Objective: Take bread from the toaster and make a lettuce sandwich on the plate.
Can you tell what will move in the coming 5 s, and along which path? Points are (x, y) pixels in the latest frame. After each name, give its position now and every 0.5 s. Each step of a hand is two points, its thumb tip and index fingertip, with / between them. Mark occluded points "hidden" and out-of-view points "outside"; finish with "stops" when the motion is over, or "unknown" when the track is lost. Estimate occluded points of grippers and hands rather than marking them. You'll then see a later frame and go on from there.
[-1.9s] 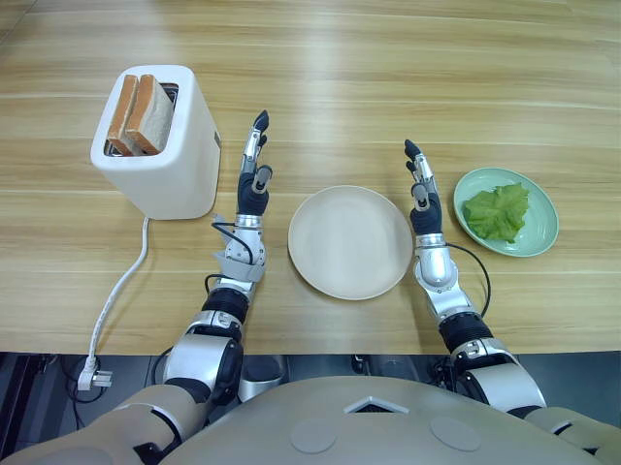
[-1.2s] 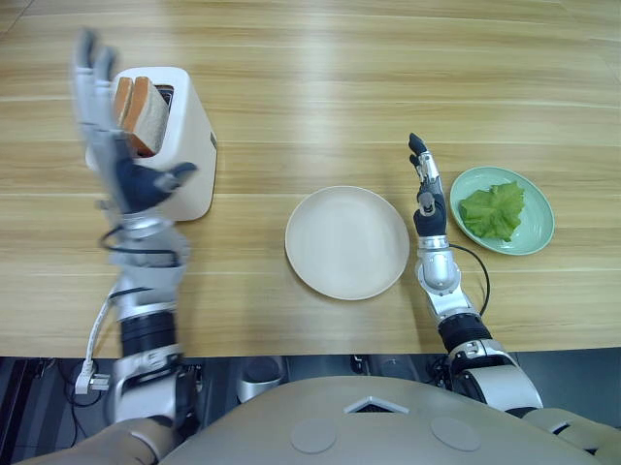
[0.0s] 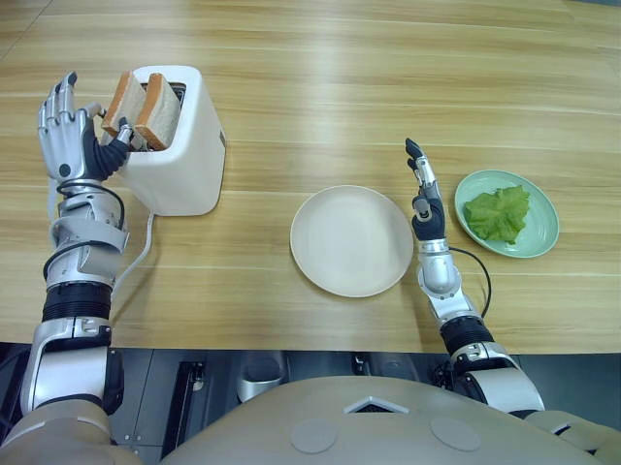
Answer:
white bread slice: (129, 113) (97, 79) (172, 99) (338, 190) (354, 235) (350, 242) stops
green lettuce leaf: (497, 212) (497, 212) (497, 212) (497, 212) (501, 212) (516, 212) (476, 186) (423, 169) (375, 210) (348, 231) (351, 226)
mint green plate: (506, 212) (506, 212) (509, 213) (512, 215) (512, 215) (527, 215) stops
left robot hand: (123, 120)/(103, 112) (72, 77)/(51, 71) (137, 90)/(122, 81) (309, 173)/(303, 160) (332, 217)/(327, 205) (319, 219)/(312, 178) (301, 204)/(288, 152) (277, 186)/(251, 125) (226, 156)/(167, 81) (182, 134)/(107, 65) (164, 129)/(119, 96)
right robot hand: (418, 201)/(408, 139) (421, 197)/(410, 133) (442, 188)/(447, 125) (492, 182)/(535, 132) (502, 216)/(546, 192) (516, 227)/(540, 209) (483, 207)/(504, 188) (437, 193)/(455, 171) (386, 226)/(391, 192) (358, 248)/(358, 202) (379, 248)/(380, 196)

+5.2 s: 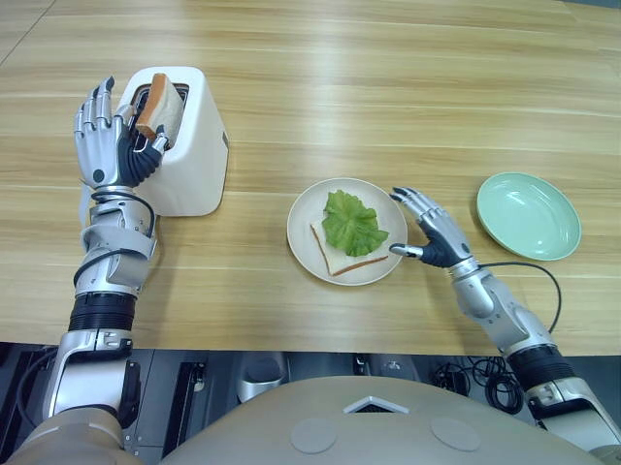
white bread slice: (348, 241) (348, 241) (348, 241) (348, 241) (348, 243) (348, 245) (347, 248) (349, 250) (353, 251) (347, 226) (334, 179)
white bread slice: (161, 114) (158, 112) (236, 148) (313, 184) (344, 207) (343, 221) (340, 231) (337, 232) (341, 231) (334, 208) (321, 166)
green lettuce leaf: (352, 225) (352, 225) (352, 225) (352, 225) (352, 226) (352, 228) (351, 231) (352, 232) (355, 230) (348, 207) (334, 164)
beige plate: (347, 232) (347, 232) (347, 232) (347, 232) (347, 233) (346, 236) (345, 240) (345, 242) (345, 242) (339, 217) (326, 171)
left robot hand: (161, 128)/(134, 110) (154, 120)/(133, 106) (223, 143)/(206, 131) (291, 165)/(279, 156) (321, 185)/(308, 177) (326, 204)/(308, 195) (294, 191)/(257, 153) (257, 206)/(215, 143) (296, 332)/(303, 320) (320, 289)/(324, 279) (323, 232)/(325, 222)
right robot hand: (391, 248)/(391, 195) (403, 239)/(407, 176) (393, 259)/(386, 189) (382, 279)/(365, 202) (372, 291)/(350, 219) (362, 299)/(339, 238) (355, 304)/(332, 251) (368, 309)/(349, 268) (407, 317)/(397, 304) (369, 285)/(364, 274) (344, 228)/(343, 218)

